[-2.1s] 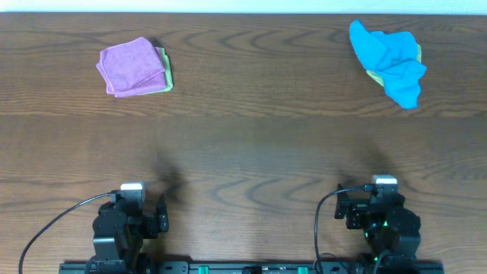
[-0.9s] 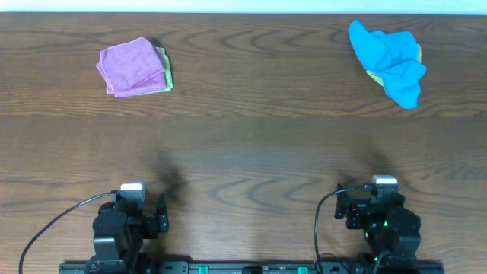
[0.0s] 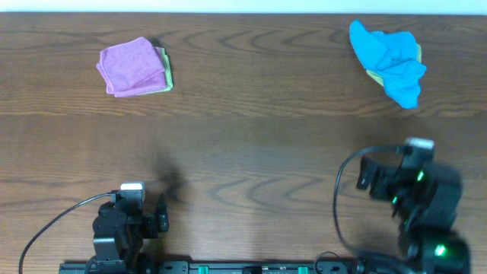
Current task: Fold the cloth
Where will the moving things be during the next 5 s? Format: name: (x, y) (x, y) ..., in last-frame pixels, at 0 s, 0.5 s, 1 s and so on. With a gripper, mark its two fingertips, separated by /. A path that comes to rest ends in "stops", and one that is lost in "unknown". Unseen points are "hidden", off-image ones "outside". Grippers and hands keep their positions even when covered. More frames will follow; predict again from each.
blue cloth: (390, 61) (390, 61) (390, 61) (390, 61) (390, 61) (390, 61) (391, 60) (392, 57) (372, 92) (323, 113) (270, 131)
robot's right gripper: (363, 156)/(406, 163) (392, 86)/(436, 97) (397, 66)/(435, 79) (395, 56)/(425, 73) (387, 59)/(408, 76) (387, 59)/(403, 72) (393, 64)/(393, 64) (397, 45)/(397, 45) (369, 72)/(369, 72) (296, 131)/(296, 131) (256, 145)/(256, 145)

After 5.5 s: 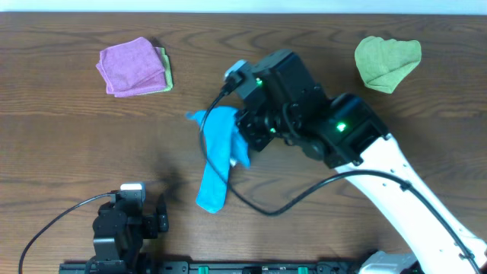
blue cloth: (221, 148) (277, 120) (286, 120) stops
robot's left gripper: (124, 198)/(162, 197) (124, 197)/(162, 197) (144, 194)/(178, 196) (159, 158)/(190, 153) (188, 156)/(210, 137) (213, 145)/(233, 126) stops
robot's right gripper: (241, 114)/(241, 113) (290, 68)/(330, 53) (326, 90)/(367, 88) (323, 142)/(353, 150) (313, 159)/(330, 168) (311, 145)/(325, 155) (307, 145)/(318, 154) (299, 141)/(307, 147) (299, 148)/(309, 154) (303, 150)/(311, 154) (306, 148)/(311, 151)

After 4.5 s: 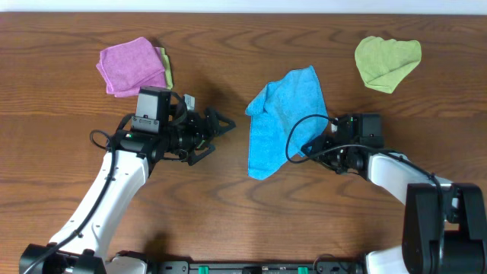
blue cloth: (286, 120) (286, 120) (286, 121) (289, 127) (292, 131) (293, 132) (294, 132) (294, 133) (295, 134) (295, 127) (292, 115)
robot's left gripper: (215, 147)/(234, 125) (215, 147)/(234, 125) (215, 147)/(234, 125) (215, 151)/(234, 128) (213, 168)/(233, 145) (211, 172)/(231, 153) (227, 169)/(246, 153) (244, 174)/(264, 158) (247, 173)/(264, 159) (257, 160)/(258, 160) (238, 99)/(238, 98)
robot's right gripper: (303, 150)/(311, 154) (306, 148)/(312, 151) (310, 147)/(310, 147) (328, 166)/(328, 166) (333, 169)/(333, 169) (333, 169)/(333, 169) (332, 169)/(332, 169) (332, 169)/(332, 169) (332, 172)/(332, 172) (331, 172)/(331, 172) (337, 139)/(337, 139)

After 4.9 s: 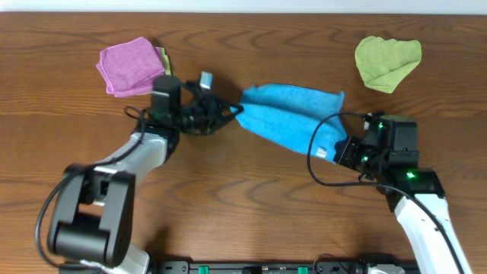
blue cloth: (294, 119) (282, 89) (276, 65) (276, 78) (271, 110) (267, 130) (266, 135) (267, 122) (266, 116) stops
robot's left gripper: (241, 106)/(241, 105) (230, 61)/(230, 61) (224, 22)/(224, 22) (224, 81)/(224, 81) (219, 131)/(219, 130) (216, 161)/(217, 161) (216, 165)/(216, 164) (217, 122)/(217, 121) (215, 102)/(215, 101) (215, 98)/(215, 97) (212, 100)/(213, 100)
robot's right gripper: (337, 143)/(337, 143) (338, 90)/(338, 90) (340, 44)/(340, 44) (335, 85)/(335, 85) (325, 137)/(325, 137) (325, 156)/(325, 156) (322, 162)/(322, 162) (323, 125)/(323, 125) (319, 115)/(319, 115) (317, 105)/(317, 105) (317, 106)/(320, 107)

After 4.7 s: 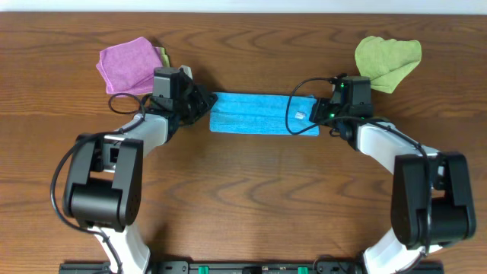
blue cloth: (264, 114) (261, 115) (261, 115) (261, 115) (261, 115) (261, 115) (260, 114) (262, 113) (259, 113) (245, 111) (236, 112)
robot's left gripper: (214, 97)/(215, 97) (205, 102)/(216, 92) (200, 101)/(214, 85) (230, 97)/(231, 96) (221, 107)/(221, 107) (220, 112)/(220, 111) (220, 113)/(220, 113) (222, 115)/(222, 115) (225, 117)/(225, 116) (227, 113)/(227, 112) (223, 115)/(223, 115)
robot's right gripper: (315, 107)/(315, 107) (318, 105)/(325, 107) (318, 107)/(335, 113) (311, 119)/(332, 131) (303, 132)/(320, 147) (304, 123)/(317, 139) (297, 110)/(306, 121) (304, 113)/(304, 113) (297, 101)/(297, 101) (263, 90)/(263, 90) (251, 96)/(251, 96)

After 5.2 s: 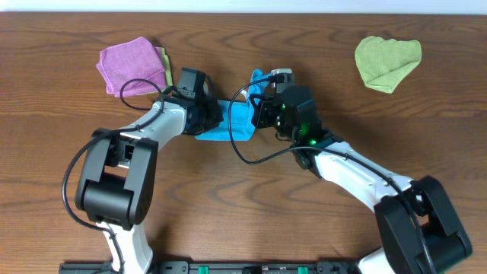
blue cloth: (234, 113) (228, 111) (221, 115) (216, 117) (213, 116) (211, 115) (209, 114) (208, 116) (205, 120) stops
robot's left gripper: (217, 121)/(217, 121) (212, 122)/(213, 122) (210, 122)/(211, 122) (188, 108)/(188, 108) (181, 117)/(181, 117) (183, 116)/(184, 116) (187, 116)/(188, 115) (171, 113)/(171, 113) (162, 105)/(162, 104) (155, 100)/(155, 99) (142, 100)/(145, 98)
robot's right gripper: (251, 96)/(251, 96) (243, 89)/(243, 89) (225, 100)/(225, 100) (226, 103)/(226, 103) (219, 98)/(219, 98) (212, 100)/(212, 100) (201, 101)/(201, 101) (200, 104)/(200, 104) (192, 123)/(192, 123) (181, 127)/(195, 121) (171, 135)/(185, 128)

